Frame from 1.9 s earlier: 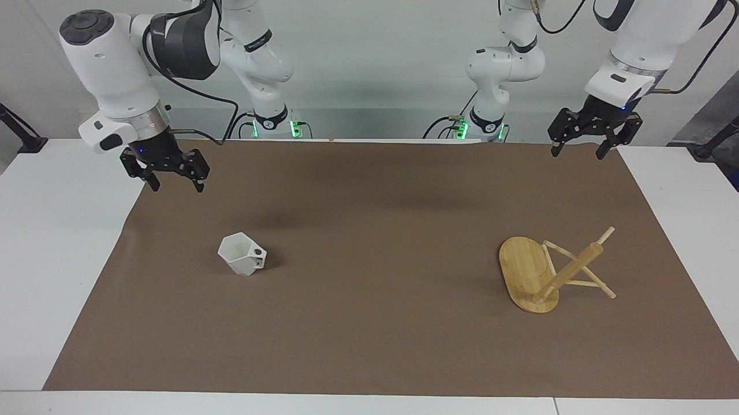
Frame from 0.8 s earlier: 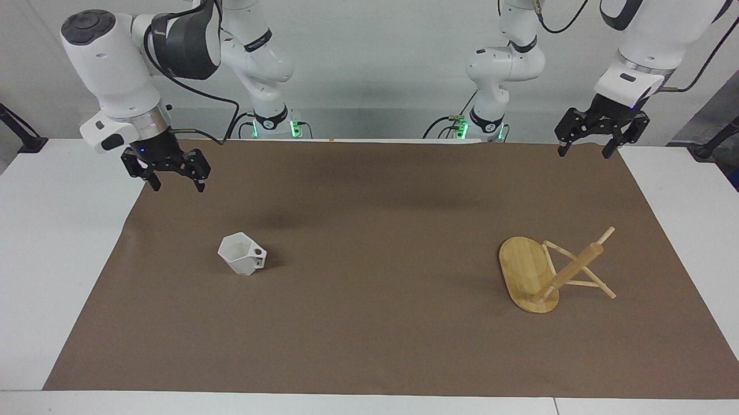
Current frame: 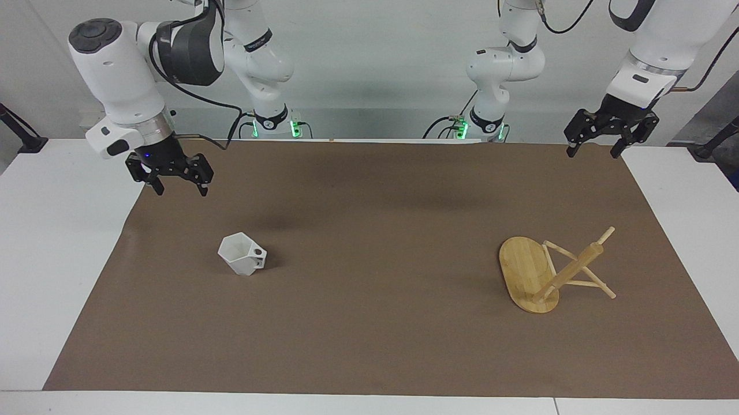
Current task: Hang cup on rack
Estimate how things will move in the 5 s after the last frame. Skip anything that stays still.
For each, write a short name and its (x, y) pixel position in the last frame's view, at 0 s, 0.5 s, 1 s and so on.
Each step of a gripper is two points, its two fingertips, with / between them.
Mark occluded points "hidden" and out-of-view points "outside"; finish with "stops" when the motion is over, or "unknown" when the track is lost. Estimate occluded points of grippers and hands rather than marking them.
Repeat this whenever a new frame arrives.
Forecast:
white faceted cup: (241, 254) (241, 254) (241, 254) (241, 254) (241, 254) (241, 254) (241, 257) (241, 261) (267, 256) (320, 243) (381, 211)
robot's left gripper: (572, 154)/(613, 154) (572, 154)/(613, 154) (571, 153)/(611, 153) (560, 152)/(600, 153) (550, 148)/(590, 148) (552, 144)/(592, 144) (552, 145)/(592, 145) (547, 145)/(586, 145) (543, 140)/(582, 140) (545, 141)/(585, 143) (531, 134)/(570, 148)
robot's right gripper: (163, 193)/(203, 194) (176, 232)/(214, 232) (194, 250)/(229, 249) (200, 257)/(235, 256) (204, 260)/(237, 258) (213, 262)/(236, 260) (223, 262)/(230, 262) (227, 262)/(229, 262) (235, 263)/(236, 263) (308, 249)/(310, 248) (365, 221)/(366, 220)

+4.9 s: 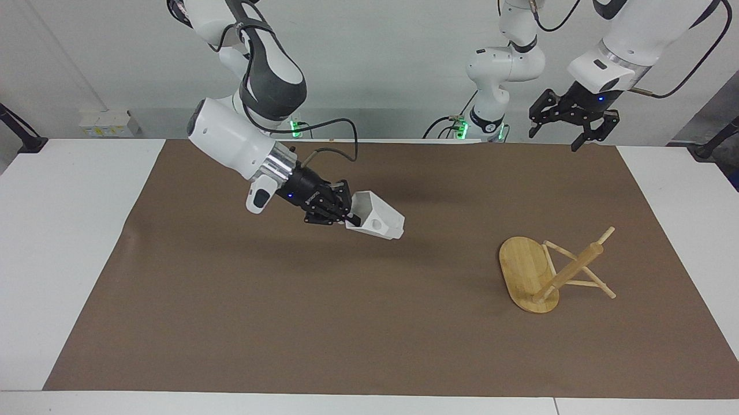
white faceted cup: (374, 216) (433, 173) (448, 156) (460, 151) (474, 143) stops
robot's left gripper: (533, 135)/(572, 147) (523, 128)/(557, 155) (516, 131)/(543, 162) (501, 130)/(524, 162) (510, 132)/(535, 163) (505, 141)/(532, 170) (497, 141)/(522, 172) (485, 147)/(507, 178) (477, 146)/(497, 178) (480, 143)/(497, 175) (473, 140)/(490, 172)
robot's right gripper: (358, 224)/(360, 224) (418, 188)/(419, 187) (433, 170)/(433, 168) (443, 167)/(444, 165) (459, 159)/(459, 157) stops

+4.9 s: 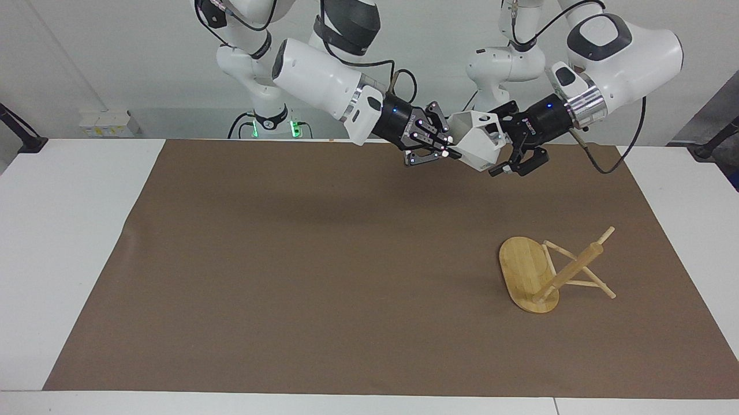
white faceted cup: (476, 141) (476, 141) (475, 139) (471, 137) (468, 136) (472, 144) (486, 164) (499, 198) (512, 220) (517, 236) (522, 248)
robot's left gripper: (474, 140)/(491, 172) (469, 139)/(485, 171) (466, 144)/(478, 168) (465, 143)/(477, 167) (461, 142)/(473, 166) (466, 147)/(481, 172) (479, 167)/(498, 191) (489, 193)/(514, 214) (491, 212)/(517, 227) (497, 233)/(524, 245) (501, 241)/(528, 251)
robot's right gripper: (459, 156)/(459, 154) (458, 156)/(459, 154) (457, 155)/(458, 153) (457, 154)/(459, 150) (448, 163)/(465, 125) (443, 160)/(463, 116) (415, 172)/(439, 131) (318, 208)/(347, 178) (261, 210)/(298, 195) (232, 202)/(270, 195) (201, 190)/(241, 187)

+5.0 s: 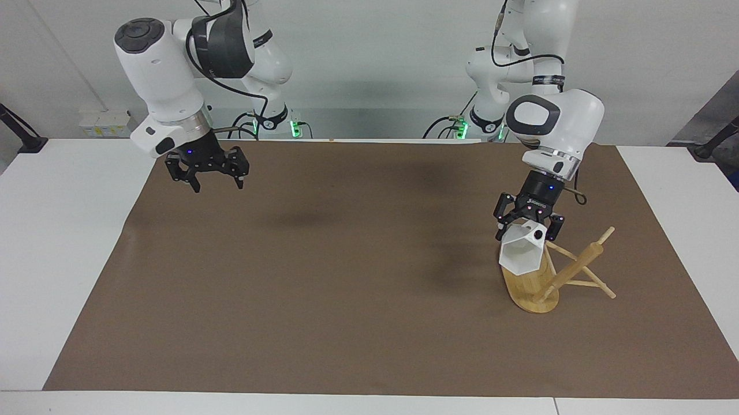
white faceted cup: (522, 248) (529, 254) (534, 256) (535, 260) (539, 263) (545, 265) (550, 268) stops
robot's left gripper: (501, 241)/(528, 252) (507, 247)/(534, 257) (510, 249)/(536, 258) (508, 245)/(541, 257) (511, 246)/(544, 257) (524, 240)/(558, 252) (551, 217)/(589, 231) (555, 189)/(593, 199) (552, 161)/(591, 167) (537, 144)/(576, 150) (537, 135)/(578, 139)
robot's right gripper: (199, 190)/(239, 187) (176, 193)/(216, 192) (156, 185)/(196, 187) (153, 168)/(194, 170) (146, 163)/(186, 166) (145, 163)/(186, 165) (145, 162)/(185, 165) (143, 162)/(183, 165) (143, 162)/(183, 165) (149, 163)/(190, 165) (152, 162)/(193, 164)

